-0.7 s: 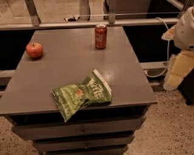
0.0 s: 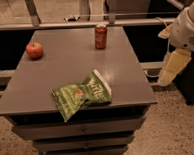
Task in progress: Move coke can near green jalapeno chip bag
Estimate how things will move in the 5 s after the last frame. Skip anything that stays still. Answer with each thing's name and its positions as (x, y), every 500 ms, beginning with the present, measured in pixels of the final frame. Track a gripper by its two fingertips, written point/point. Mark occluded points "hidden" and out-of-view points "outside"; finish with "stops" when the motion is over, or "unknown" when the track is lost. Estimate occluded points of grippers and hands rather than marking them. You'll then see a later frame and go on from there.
red coke can: (101, 36) (101, 36) (101, 36) (101, 36) (101, 36) (101, 36) (101, 36) (103, 33) (105, 38) (108, 47) (110, 56)
robot gripper: (161, 84)/(159, 35) (145, 74)/(147, 31) (129, 63)/(135, 27) (114, 54)/(125, 24) (104, 44)/(118, 21) (100, 43)/(111, 25) (95, 41)/(103, 29) (98, 38)/(103, 31) (102, 44)/(106, 35) (105, 54)/(110, 42) (108, 63)/(112, 49)

